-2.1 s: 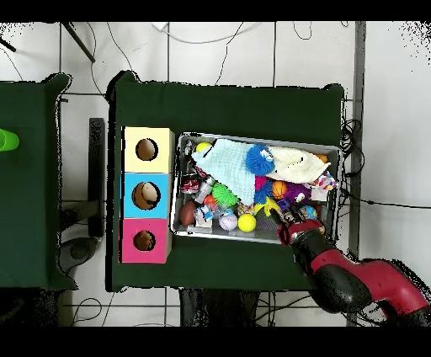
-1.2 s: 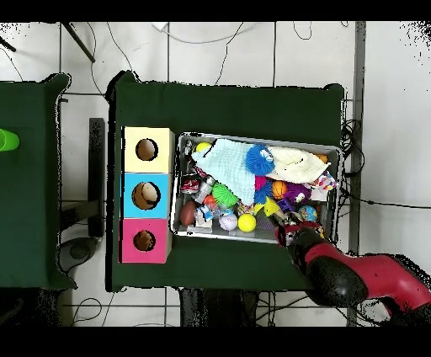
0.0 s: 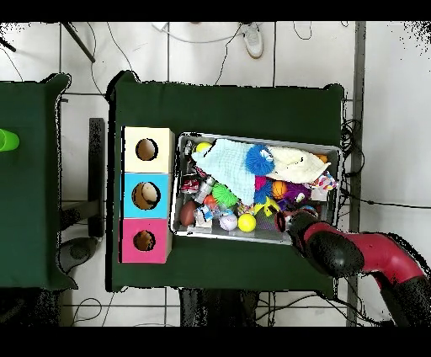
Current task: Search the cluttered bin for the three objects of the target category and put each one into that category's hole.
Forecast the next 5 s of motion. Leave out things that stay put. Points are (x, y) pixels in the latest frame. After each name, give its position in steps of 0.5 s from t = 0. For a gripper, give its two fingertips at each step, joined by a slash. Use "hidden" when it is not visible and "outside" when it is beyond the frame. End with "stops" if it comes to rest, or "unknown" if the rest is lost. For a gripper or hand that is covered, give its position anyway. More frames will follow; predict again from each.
gripper: (275, 206)/(287, 204) (267, 203)/(278, 202) (272, 208)/(283, 208) (280, 206)/(291, 206) (299, 201)/(311, 201) (302, 205)/(315, 203) (296, 203)/(307, 202) (293, 204)/(304, 202) (291, 201)/(302, 198) (285, 201)/(296, 198) (251, 215)/(262, 209)

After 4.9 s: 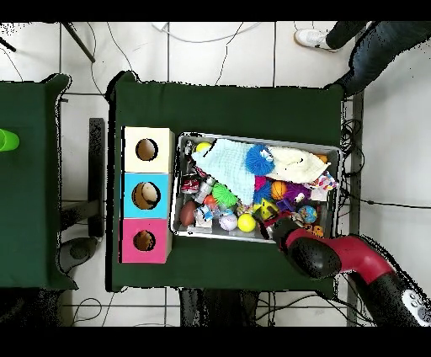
gripper: (257, 213)/(268, 207) (249, 215)/(259, 209) (251, 214)/(262, 209) (253, 214)/(265, 209) (254, 210)/(265, 205) (249, 211)/(260, 207) (242, 209)/(254, 205) (244, 204)/(256, 202) (250, 189)/(264, 187) (236, 174)/(249, 170) (230, 172)/(243, 168)

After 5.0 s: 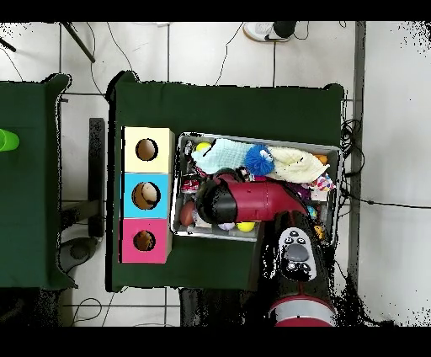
light blue cloth: (227, 167) (227, 167) (226, 166) (226, 166) (226, 166) (226, 166) (228, 168) (238, 178) (245, 186) (251, 179) (261, 185)
blue spiky ball with eyes: (260, 160) (259, 160) (258, 163) (259, 163) (259, 163) (259, 163) (262, 164) (261, 168) (256, 174) stops
gripper: (230, 172)/(243, 168) (245, 177)/(257, 175) (243, 177)/(255, 175) (245, 175)/(257, 173) (251, 174)/(251, 174) (251, 174)/(251, 174) (254, 179)/(254, 179) (268, 202)/(268, 202) (278, 201)/(278, 201) (285, 189)/(285, 189) (291, 194)/(291, 194)

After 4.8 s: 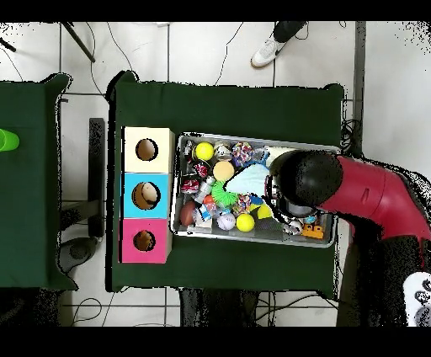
light blue cloth: (257, 183) (267, 187) (276, 181) (285, 175) (290, 169) (289, 161) (294, 153) (295, 150) (291, 148) (287, 146) (286, 146)
gripper: (288, 191)/(288, 191) (294, 194)/(294, 194) (303, 182)/(303, 182) (315, 176)/(315, 176) (315, 168)/(315, 168) (315, 162)/(315, 162) (326, 154)/(326, 154) (321, 162)/(321, 162) (305, 165)/(305, 165) (292, 164)/(292, 164) (288, 162)/(291, 161)

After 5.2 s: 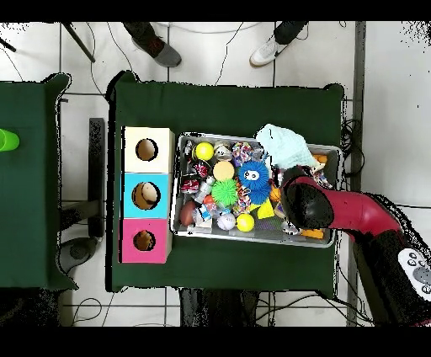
light blue cloth: (286, 148) (286, 147) (280, 144) (265, 142) (255, 143) (253, 146) stops
gripper: (281, 165)/(294, 163) (279, 165)/(292, 162) (271, 161)/(284, 158) (238, 157)/(252, 153) (231, 159)/(245, 155) (269, 159)/(283, 157) (291, 175)/(304, 175) (256, 164)/(270, 160) (233, 163)/(246, 158) (235, 173)/(248, 168) (244, 181)/(257, 177)

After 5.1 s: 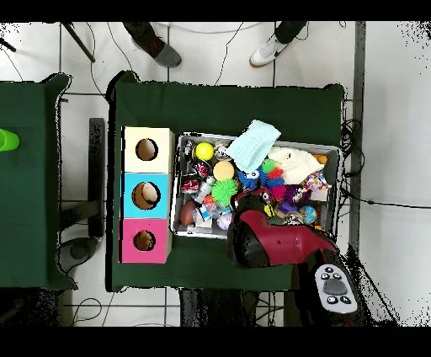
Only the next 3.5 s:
gripper: (247, 183)/(260, 179) (249, 185)/(262, 181) (251, 188)/(264, 185) (253, 192)/(266, 188) (252, 198)/(265, 195) (259, 205)/(272, 202) (267, 218)/(279, 216) (260, 226)/(273, 225)

